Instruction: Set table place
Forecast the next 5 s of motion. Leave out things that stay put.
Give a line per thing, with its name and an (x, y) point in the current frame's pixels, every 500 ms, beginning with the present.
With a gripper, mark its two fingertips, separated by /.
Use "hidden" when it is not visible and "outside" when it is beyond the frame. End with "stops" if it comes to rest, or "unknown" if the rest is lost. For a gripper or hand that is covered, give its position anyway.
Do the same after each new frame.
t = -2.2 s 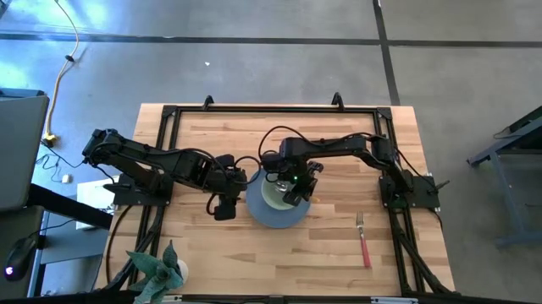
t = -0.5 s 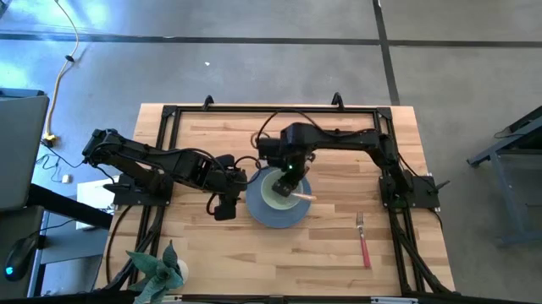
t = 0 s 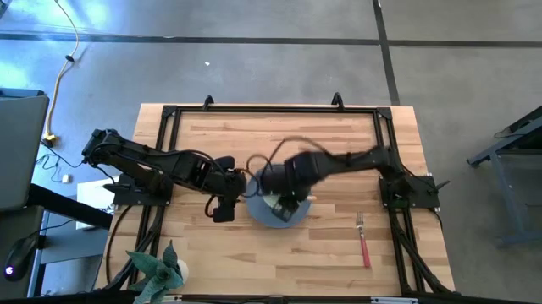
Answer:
fork with pink handle: (363, 241) (363, 241) (363, 241) (363, 241) (363, 241) (362, 240) (355, 231) (345, 216) (339, 201) (344, 190) (335, 191)
robot's right gripper: (289, 206)/(294, 199) (340, 232)/(349, 228) (360, 255)/(370, 254) (356, 250)/(368, 249) (357, 248)/(368, 247) (361, 248)/(362, 247) (359, 246)/(359, 246) (344, 234)/(344, 234) (337, 209)/(337, 209) (344, 198)/(345, 198) (336, 199)/(336, 199)

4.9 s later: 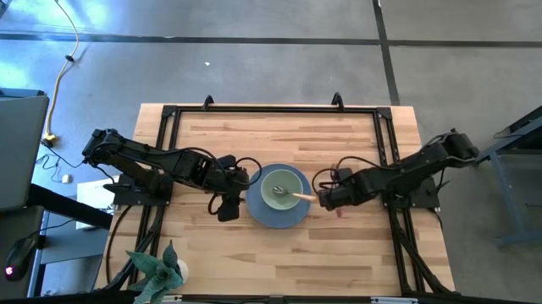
fork with pink handle: (336, 191) (328, 193) (327, 195) (328, 191) (334, 179) (321, 160) (311, 158) (309, 157) (307, 160) (302, 160) (298, 160)
robot's left gripper: (243, 187)/(244, 200) (242, 188)/(243, 200) (241, 188)/(242, 200) (241, 188)/(242, 200) (248, 185)/(250, 198) (288, 175)/(288, 189) (295, 165)/(297, 177) (307, 158)/(307, 170) (303, 152)/(305, 163) (308, 154)/(308, 165) (311, 159)/(311, 168)
robot's right gripper: (336, 198)/(336, 198) (328, 200)/(328, 200) (325, 202)/(325, 202) (324, 198)/(325, 198) (334, 186)/(335, 186) (319, 172)/(319, 172) (312, 171)/(312, 171) (310, 171)/(310, 171) (307, 170)/(307, 170) (302, 170)/(302, 170) (299, 167)/(299, 167)

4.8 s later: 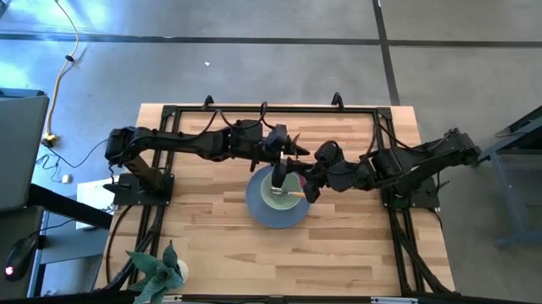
fork with pink handle: (299, 160) (296, 160) (295, 160) hidden (233, 188) (229, 192) (229, 189) (233, 192) stops
robot's left gripper: (310, 157)/(311, 169) (311, 164)/(311, 165) (302, 156)/(302, 156) (264, 157)/(264, 158) (244, 182)/(245, 183) (238, 190)/(238, 191) (239, 188)/(239, 188) (242, 190)/(243, 190) (242, 193)/(243, 193) (239, 190)/(240, 190) (239, 189)/(240, 189)
robot's right gripper: (298, 167)/(298, 167) (299, 168)/(299, 168) (299, 167)/(299, 166) (314, 163)/(314, 163) stops

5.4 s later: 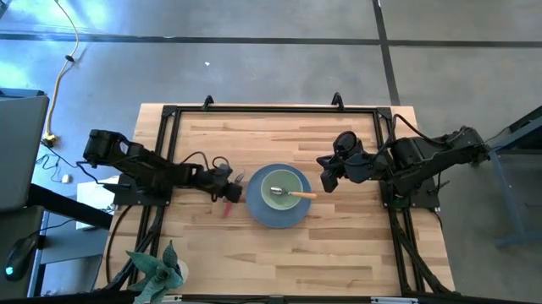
robot's left gripper: (238, 195)/(239, 195) (237, 192)/(238, 193) (236, 185)/(237, 185) (235, 185)/(238, 186) (236, 185)/(238, 186) (239, 187)/(241, 187) (241, 187)/(243, 187) (235, 181)/(237, 181) (238, 172)/(238, 172) (244, 178)/(244, 178) (245, 181)/(245, 181)

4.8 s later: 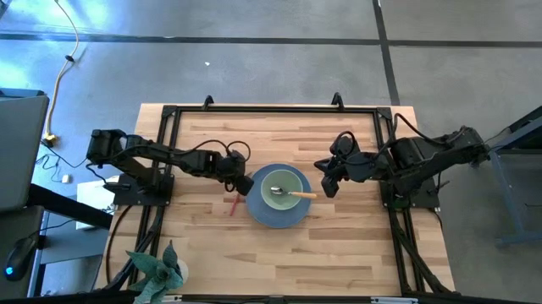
robot's left gripper: (244, 178)/(244, 178) (240, 180)/(240, 180) (238, 181)/(238, 181) (223, 197)/(223, 197) (224, 200)/(224, 200) (232, 203)/(232, 203) (226, 202)/(226, 202) (214, 185)/(214, 185) (209, 191)/(209, 191) (218, 178)/(218, 178) (214, 177)/(214, 177)
robot's right gripper: (314, 164)/(314, 164) (314, 165)/(314, 165) (315, 165)/(315, 165) (315, 165)/(315, 165) (315, 166)/(315, 166) (314, 166)/(314, 166) (315, 165)/(315, 165) (334, 158)/(334, 158) (349, 173)/(349, 173) (326, 164)/(326, 164) (338, 152)/(338, 152)

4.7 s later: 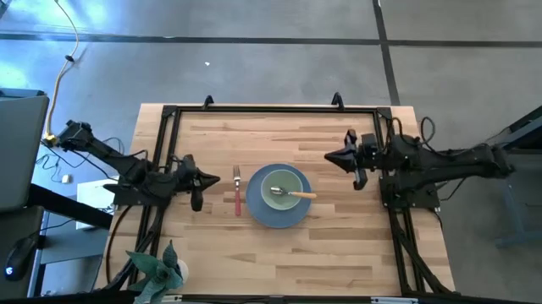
robot's left gripper: (221, 180)/(221, 180) (208, 174)/(208, 174) (211, 168)/(211, 168) stops
robot's right gripper: (325, 157)/(325, 157) (346, 151)/(346, 151) (344, 155)/(344, 155) (336, 162)/(336, 162) stops

